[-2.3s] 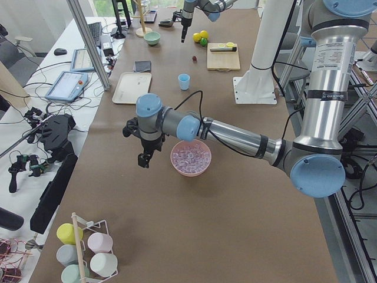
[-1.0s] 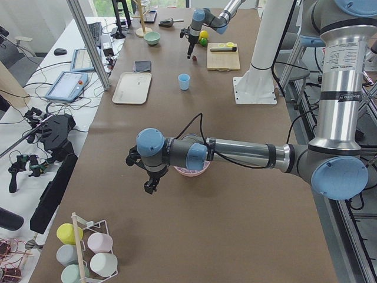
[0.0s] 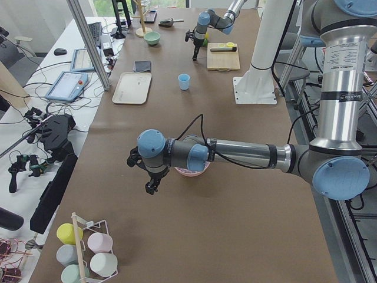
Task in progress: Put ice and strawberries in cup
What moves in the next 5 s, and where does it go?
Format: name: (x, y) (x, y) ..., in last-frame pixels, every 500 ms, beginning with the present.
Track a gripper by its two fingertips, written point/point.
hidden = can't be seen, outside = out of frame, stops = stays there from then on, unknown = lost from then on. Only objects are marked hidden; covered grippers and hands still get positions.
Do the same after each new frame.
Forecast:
red strawberry: (194, 58) (194, 58) (194, 58) (191, 56) (188, 60) (186, 65) (183, 71) (183, 75) (183, 77) (184, 80) (184, 81)
robot's left gripper: (155, 190)/(166, 172) (156, 190)/(167, 172) (156, 190)/(167, 172) (156, 190)/(167, 172) (156, 190)/(167, 172) (155, 189)/(166, 172) (156, 191)/(168, 174) (157, 192)/(168, 174) (158, 193)/(170, 176) (159, 194)/(170, 176) (161, 202)/(172, 184)
robot's right gripper: (193, 59)/(194, 53) (194, 59)/(195, 56) (194, 59)/(194, 57) (191, 56)/(191, 55) (186, 58)/(186, 56) (183, 65)/(183, 64) (183, 73)/(183, 71) (184, 75)/(184, 74) (183, 76)/(185, 71) (182, 73)/(186, 65) (176, 56)/(179, 49)

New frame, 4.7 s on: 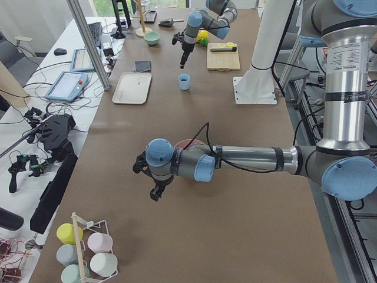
robot's left gripper: (159, 196)/(170, 178) (162, 204)/(172, 185) (166, 206)/(175, 187) stops
robot's right gripper: (181, 68)/(184, 61) (175, 51)/(177, 43) (176, 32)/(175, 25) (183, 15)/(183, 8) (189, 4)/outside (194, 1)/outside stops

